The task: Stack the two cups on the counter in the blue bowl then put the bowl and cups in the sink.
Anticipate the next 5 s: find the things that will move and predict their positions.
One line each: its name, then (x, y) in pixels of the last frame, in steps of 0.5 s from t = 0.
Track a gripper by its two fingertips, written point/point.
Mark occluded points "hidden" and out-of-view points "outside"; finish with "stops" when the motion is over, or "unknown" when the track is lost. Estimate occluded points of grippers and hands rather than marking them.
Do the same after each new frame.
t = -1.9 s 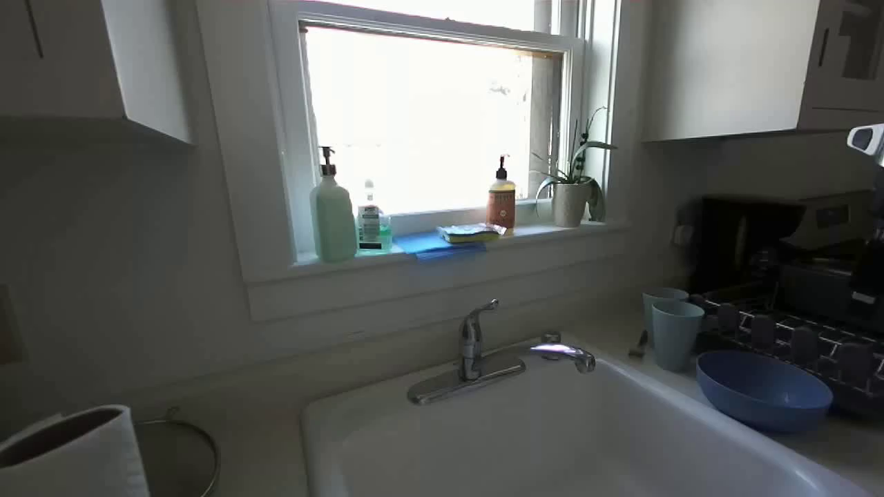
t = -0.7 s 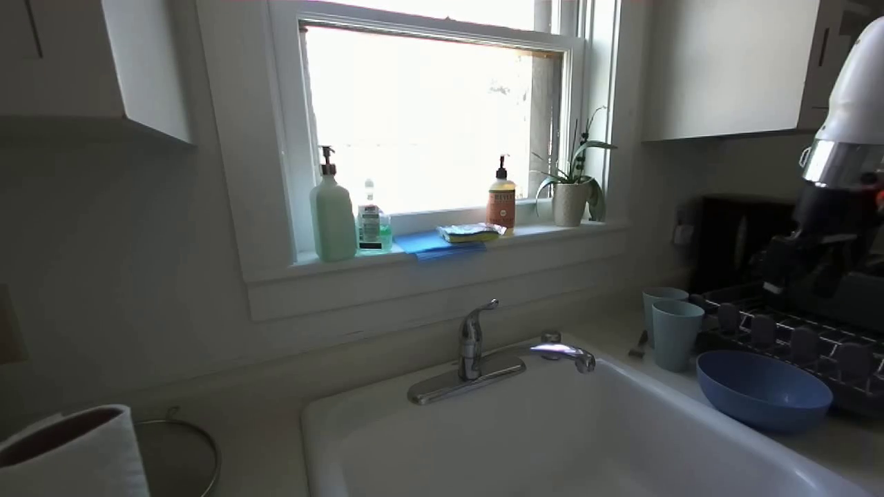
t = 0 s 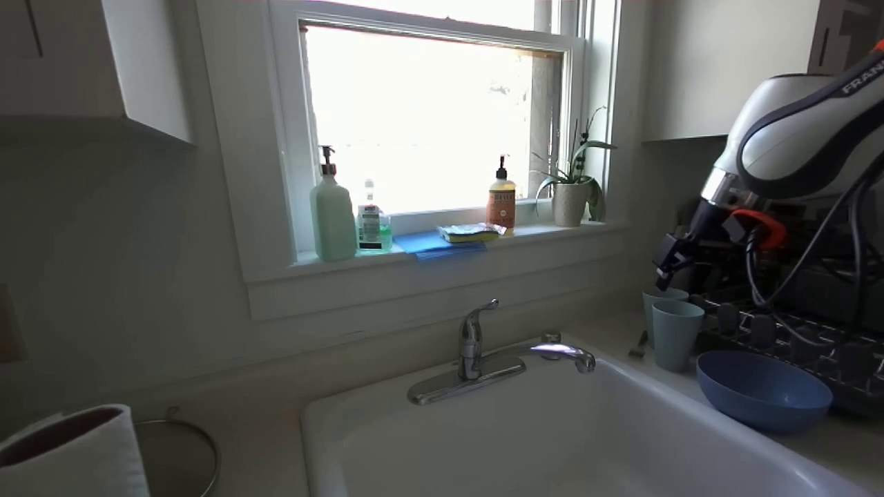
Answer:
light blue cup: (675, 335) (675, 335) (675, 335) (675, 335) (674, 335) (673, 329) (682, 303) (681, 266) (676, 249) (674, 271) (671, 288)
gripper: (708, 291)/(663, 290) (695, 297)/(650, 295) (680, 301)/(636, 299) (670, 319)/(639, 318) (658, 322)/(650, 322) (655, 316)/(653, 316) (662, 291)/(659, 291) (662, 244)/(659, 244) (660, 231)/(658, 231) (656, 256)/(654, 256) (655, 273)/(653, 274)

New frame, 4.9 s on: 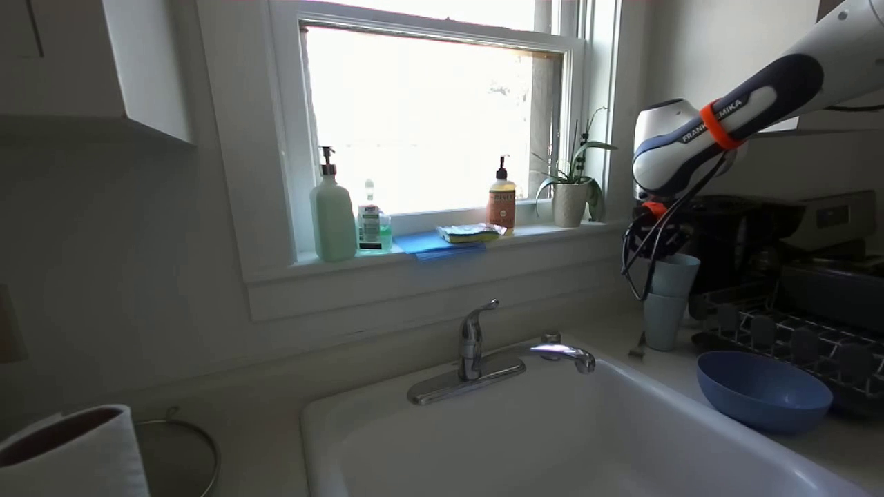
light blue cup: (671, 286) (669, 300) (666, 313) (670, 310) (674, 297) (674, 272) (715, 295) (766, 330) (773, 366) (772, 366) (779, 369)
light blue cup: (664, 319) (664, 318) (664, 318) (669, 315) (672, 303) (673, 277) (715, 301) (767, 337) (775, 373) stops
gripper: (656, 271)/(654, 271) (657, 288)/(647, 288) (664, 300)/(648, 301) (655, 299)/(652, 300) (658, 287)/(655, 287) (653, 256)/(650, 256) (693, 266)/(690, 267) (742, 312)/(738, 313) (751, 351)/(748, 352) (749, 351)/(735, 356) (759, 332)/(722, 345)

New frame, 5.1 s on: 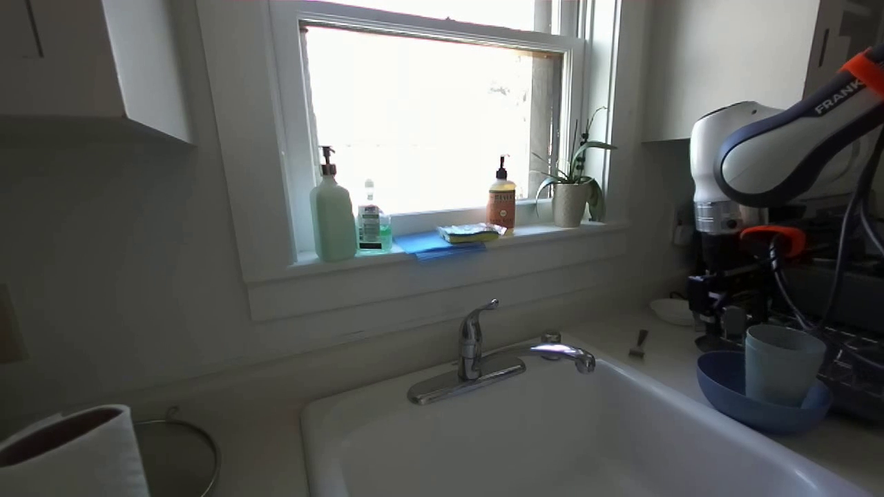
light blue cup: (780, 370) (780, 370) (779, 370) (779, 370) (779, 370) (779, 369) (774, 362) (768, 357) (759, 356) (750, 355) (747, 355)
light blue cup: (779, 377) (779, 376) (778, 376) (778, 376) (778, 376) (777, 375) (773, 367) (766, 363) (757, 361) (749, 360) (746, 361)
blue bowl: (762, 391) (762, 391) (762, 391) (762, 391) (762, 391) (762, 390) (759, 385) (753, 381) (743, 379) (735, 377) (732, 381)
gripper: (760, 320)/(717, 334) (744, 293)/(692, 298) (724, 320)/(668, 318) (724, 344)/(671, 342) (732, 354)/(677, 354) (722, 368)/(683, 367) (703, 372)/(694, 372) (698, 371)/(695, 371) (689, 366)/(686, 366) (677, 366)/(674, 365) (663, 357)/(661, 356)

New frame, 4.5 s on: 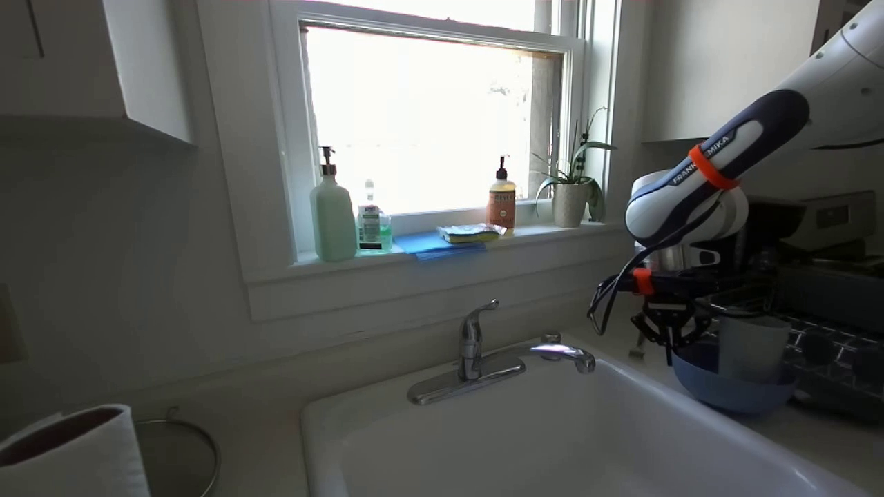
light blue cup: (750, 355) (748, 355) (745, 355) (743, 356) (742, 376) (730, 393) (720, 407) (709, 417) (698, 423) (687, 429) (674, 433)
light blue cup: (749, 360) (746, 361) (744, 361) (742, 363) (741, 383) (729, 400) (718, 414) (708, 424) (697, 430) (686, 436) (673, 439)
blue bowl: (735, 377) (732, 381) (730, 384) (728, 389) (728, 410) (719, 428) (711, 442) (701, 450) (690, 456) (679, 461) (665, 463)
chrome faucet spout: (536, 356) (536, 356) (536, 356) (536, 356) (536, 356) (536, 356) (536, 356) (536, 356) (530, 359) (525, 362) (518, 364)
gripper: (677, 365)/(674, 365) (665, 358)/(662, 357) (650, 355)/(647, 355) (661, 380)/(658, 380) (660, 404)/(656, 404) (650, 420)/(647, 421) (644, 436)/(640, 436) (635, 448)/(631, 448) (632, 453)/(628, 453) (617, 463)/(614, 463) (593, 471)/(590, 471)

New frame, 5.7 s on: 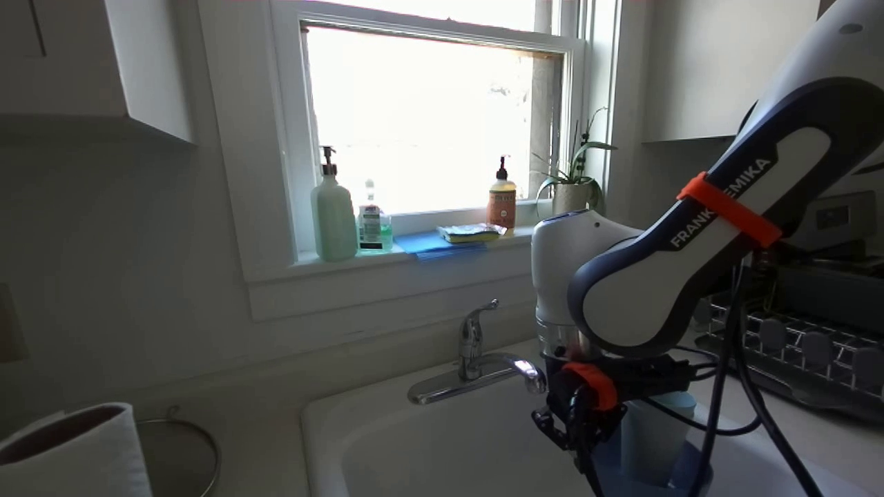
light blue cup: (655, 438) (665, 439) (675, 441) (684, 448) (687, 465) hidden hidden hidden hidden hidden hidden
light blue cup: (653, 445) (664, 446) (674, 447) (683, 455) (685, 472) hidden hidden hidden hidden hidden hidden
blue bowl: (645, 467) (655, 468) (665, 469) (674, 474) (678, 492) (677, 496) hidden hidden hidden hidden hidden
gripper: (585, 468)/(582, 468) (619, 461)/(617, 462) (634, 483)/(632, 484) (634, 483)/(632, 485) outside outside outside outside outside outside outside

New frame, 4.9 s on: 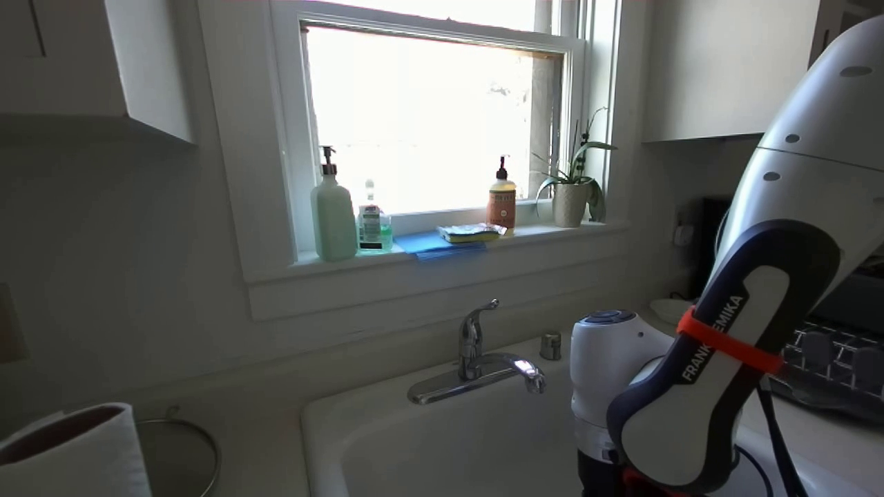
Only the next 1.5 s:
gripper: outside outside (620, 479)/outside (651, 411)/(619, 437)

